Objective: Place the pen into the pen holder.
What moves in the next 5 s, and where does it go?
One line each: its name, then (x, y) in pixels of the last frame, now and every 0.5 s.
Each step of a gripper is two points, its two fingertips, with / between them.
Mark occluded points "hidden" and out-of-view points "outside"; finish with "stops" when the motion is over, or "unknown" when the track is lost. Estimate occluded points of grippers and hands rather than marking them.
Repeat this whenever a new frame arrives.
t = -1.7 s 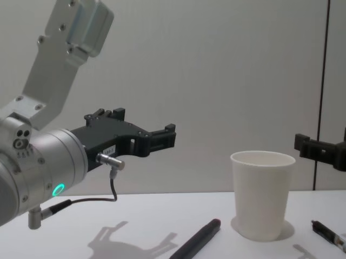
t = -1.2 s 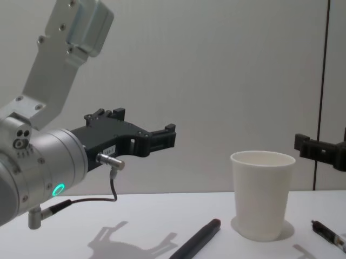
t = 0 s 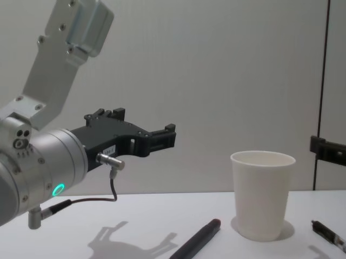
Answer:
right gripper: (315, 145)/(345, 138) (334, 145)/(345, 139) (345, 146)/(345, 140) outside (345, 196)/(345, 191) (339, 204)/(345, 198) (328, 215)/(345, 208) (316, 229)/(345, 221) (313, 238)/(345, 230) (313, 242)/(345, 233) (314, 243)/(345, 234)

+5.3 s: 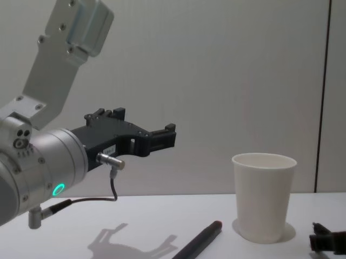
thin black click pen: (335, 240) (335, 240) (335, 240) (335, 240) (336, 239) (338, 239) (338, 233) (335, 204) (327, 158) (315, 107) (289, 69)
right gripper: (315, 243)/(345, 235) (319, 241)/(345, 234) (323, 240)/(345, 234) (324, 239)/(345, 234) (326, 238)/(345, 234) (329, 236)/(343, 233) (331, 229)/(342, 227) (327, 200)/(338, 196) (317, 151)/(330, 147) (303, 98)/(316, 93) (278, 59)/(291, 54)

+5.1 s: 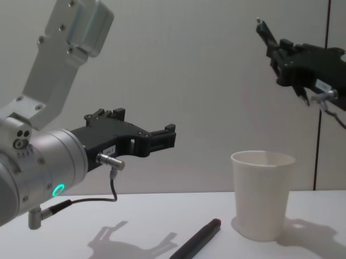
thin black click pen: (283, 62) (270, 76) (259, 95) (250, 113) (250, 134) (253, 156) (256, 178) (256, 182) stops
right gripper: (273, 52)/(285, 47) (260, 67)/(272, 62) (249, 86)/(261, 81) (238, 104)/(250, 99) (236, 108)/(257, 100) (236, 109)/(268, 96) (236, 110)/(279, 92) (253, 114)/(299, 98) (275, 118)/(322, 106) (289, 132)/(335, 122) (300, 142)/(345, 135)

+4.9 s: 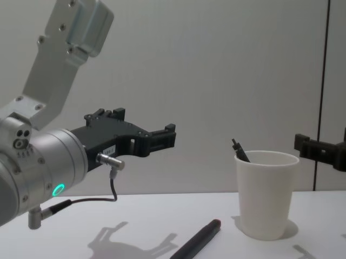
left gripper: (120, 116)/(171, 133) (121, 117)/(172, 134) (118, 126)/(170, 144) (122, 149)/(175, 167) (141, 180)/(195, 197) (158, 196)/(212, 213) (162, 211)/(217, 229) (158, 225)/(212, 245) (153, 238)/(207, 257) (150, 243)/(204, 258) (150, 246)/(199, 258)

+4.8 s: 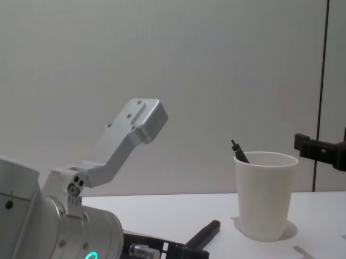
black marker with red ends: (191, 247) (191, 247) (190, 248) (190, 247) (190, 246) (188, 245) (185, 239) (182, 233) (178, 226) (176, 196) (176, 161)
left gripper: (148, 245)/(202, 258) (154, 248)/(195, 258) (165, 251)/(187, 257) (170, 250)/(185, 256) (172, 249)/(185, 256) (171, 249)/(184, 256) (169, 243)/(182, 250) (166, 236)/(179, 243) (162, 229)/(176, 235) (159, 201)/(173, 206) (157, 167)/(172, 171)

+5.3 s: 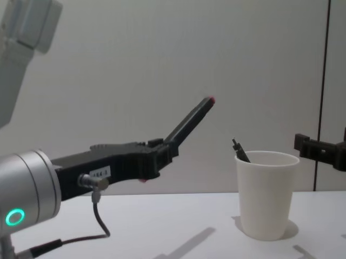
black marker with red ends: (177, 140) (196, 134) (215, 128) (219, 129) (219, 129) (222, 129) (230, 131) (233, 130) stops
left gripper: (157, 147)/(172, 150) (175, 141)/(190, 147) (192, 136)/(207, 143) (196, 136)/(211, 144) (196, 136)/(212, 144) (198, 136)/(214, 144) (206, 138)/(222, 146) (209, 139)/(225, 147) stops
right gripper: (300, 142)/(345, 135) (300, 142)/(345, 135) (300, 142)/(345, 135) (300, 142)/(345, 135) (297, 140)/(344, 133) (284, 125)/(334, 121) (276, 116)/(326, 114) (274, 113)/(323, 112) (283, 119)/(331, 118) (289, 117)/(336, 118) (286, 101)/(328, 113)

